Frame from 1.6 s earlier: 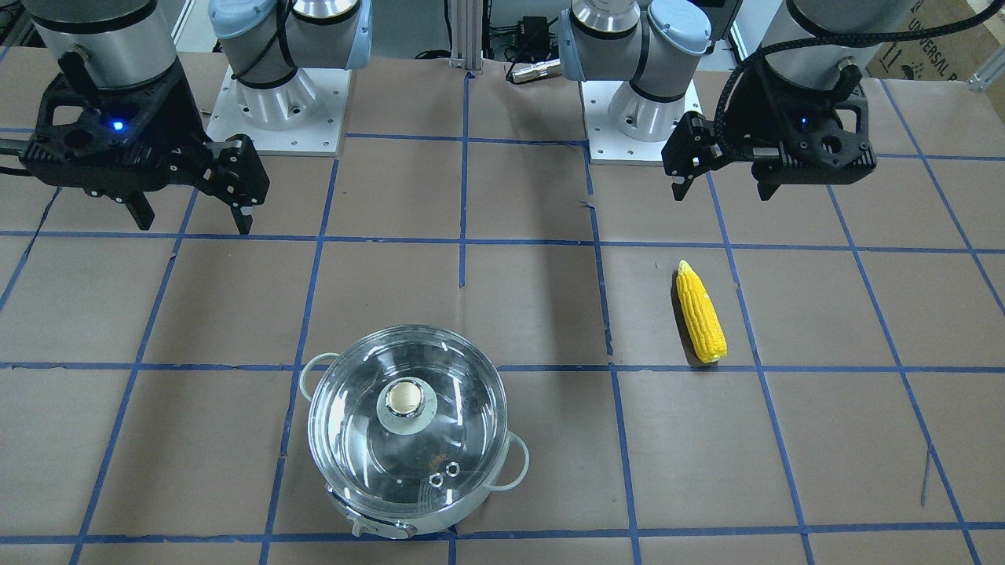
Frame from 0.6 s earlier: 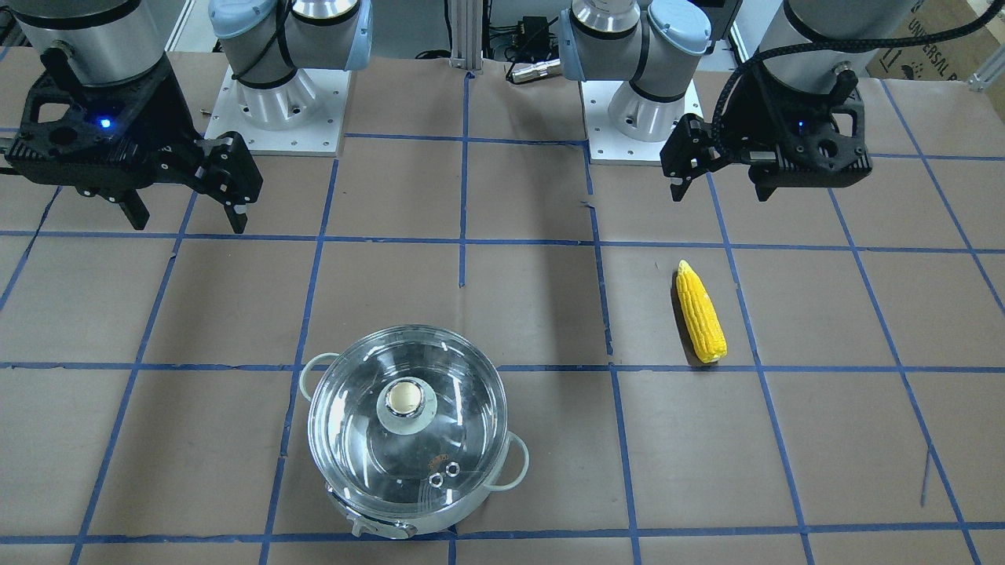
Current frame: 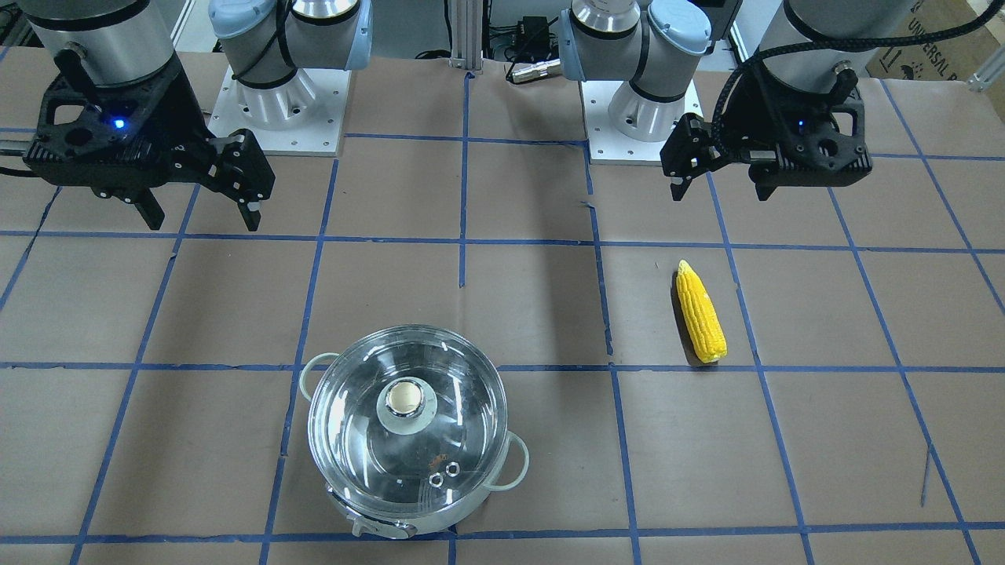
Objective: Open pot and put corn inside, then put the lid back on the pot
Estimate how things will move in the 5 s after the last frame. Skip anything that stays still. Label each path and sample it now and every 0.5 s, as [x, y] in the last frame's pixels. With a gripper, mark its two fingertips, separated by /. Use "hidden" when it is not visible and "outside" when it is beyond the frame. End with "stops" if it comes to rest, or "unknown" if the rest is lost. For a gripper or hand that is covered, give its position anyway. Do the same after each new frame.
glass pot lid: [407, 416] [407, 416] [407, 416] [407, 416] [407, 416] [407, 416] [407, 416] [405, 416] [396, 413] [387, 411] [307, 405]
robot's left gripper: [755, 195]/[678, 195] [755, 195]/[678, 194] [755, 194]/[678, 194] [755, 194]/[678, 194] [755, 195]/[678, 195] [755, 196]/[678, 195] [755, 195]/[678, 195] [755, 194]/[678, 194] [755, 194]/[678, 194] [756, 187]/[678, 186] [762, 228]/[693, 227]
robot's right gripper: [252, 228]/[163, 225] [261, 221]/[173, 219] [262, 218]/[174, 216] [306, 246]/[219, 246] [391, 323]/[307, 326] [438, 384]/[361, 392] [439, 397]/[365, 404] [438, 403]/[371, 410] [426, 408]/[386, 412] [408, 403]/[366, 408] [286, 376]/[235, 383]

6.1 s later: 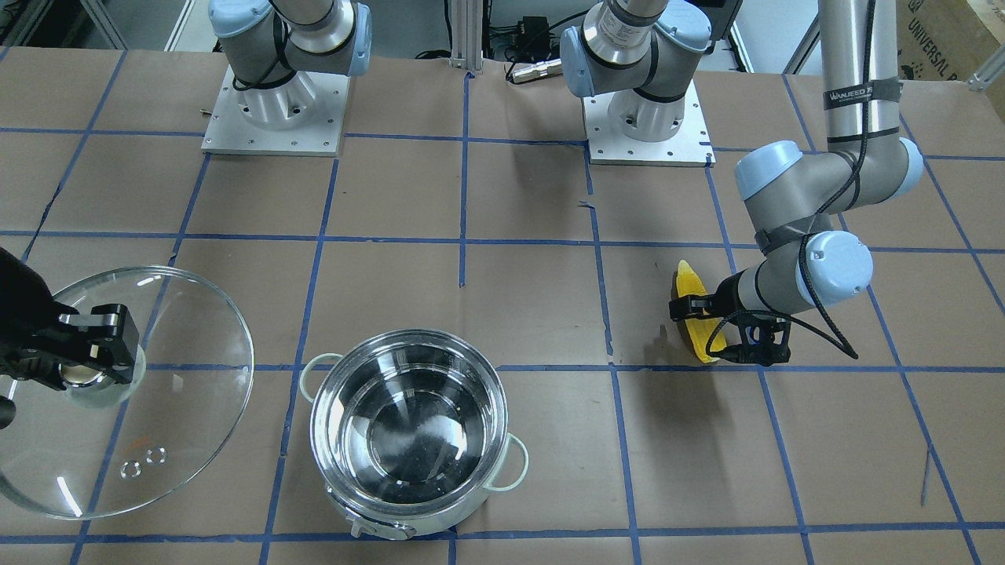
glass pot lid: [115, 391] [110, 396] [106, 401] [101, 406] [96, 409] [102, 409] [112, 407] [146, 405] [281, 399] [378, 406] [390, 419]
yellow corn cob: [700, 314] [667, 326] [633, 339] [599, 352] [492, 375] [448, 398] [431, 420] [416, 438] stops
robot's left gripper: [723, 314]/[676, 314] [708, 319]/[683, 318] [705, 326]/[682, 325] [622, 352]/[595, 352] [499, 375]/[476, 376] [449, 404]/[427, 404] [472, 412]/[413, 413] [540, 400]/[469, 398] [678, 294]/[611, 290] [744, 197]/[670, 197] [738, 199]/[660, 196]
robot's right gripper: [123, 374]/[66, 380] [124, 381]/[67, 386] [126, 387]/[69, 392] [112, 388]/[54, 393] [100, 392]/[41, 397] [104, 393]/[46, 398] [112, 391]/[54, 396] [139, 389]/[82, 394] [296, 384]/[243, 388] [404, 401]/[358, 403] [414, 424]/[369, 426]

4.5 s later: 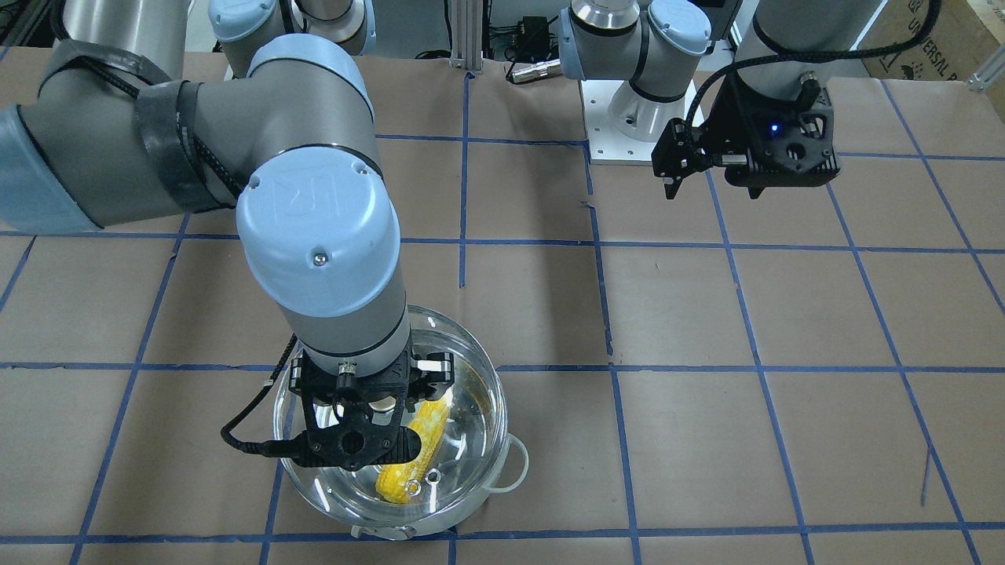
glass pot lid: [386, 406] [390, 420] [394, 433] [396, 433] [398, 432] [399, 430] [400, 428] stops
robot's right gripper: [405, 403]/[359, 404] [414, 426]/[369, 427] [410, 428]/[367, 430] [414, 428]/[371, 429] [415, 425]/[374, 427] [415, 422]/[373, 423] [416, 418]/[375, 420] [419, 417]/[378, 419] stops

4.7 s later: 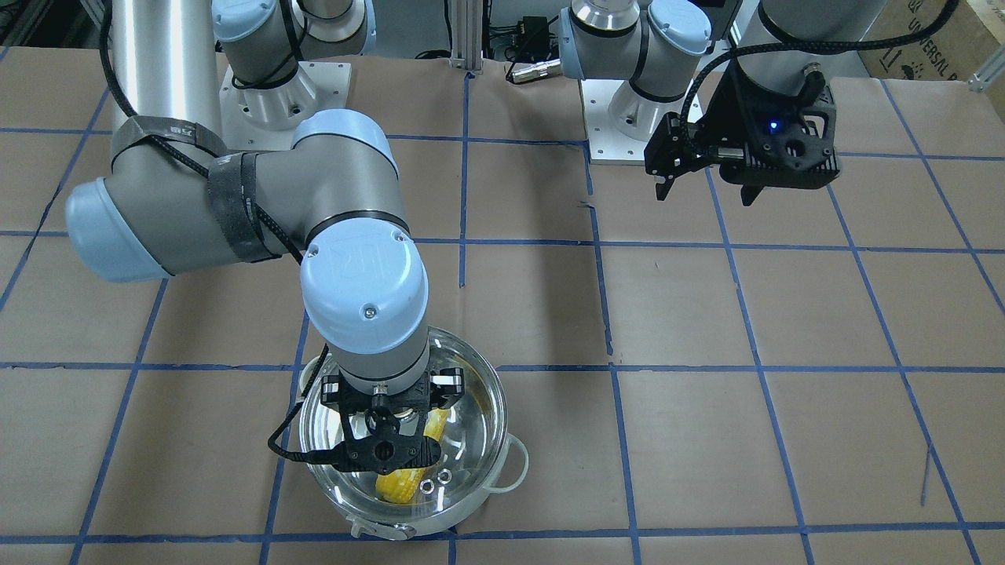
robot's right gripper: [418, 411]/[378, 413] [418, 408]/[377, 410] [418, 406]/[378, 408] [418, 408]/[378, 409] [422, 406]/[382, 408] [430, 407]/[380, 409] [421, 429]/[343, 431] [352, 431]/[261, 438] [269, 364]/[177, 376] [256, 274]/[164, 284] [265, 204]/[178, 212]

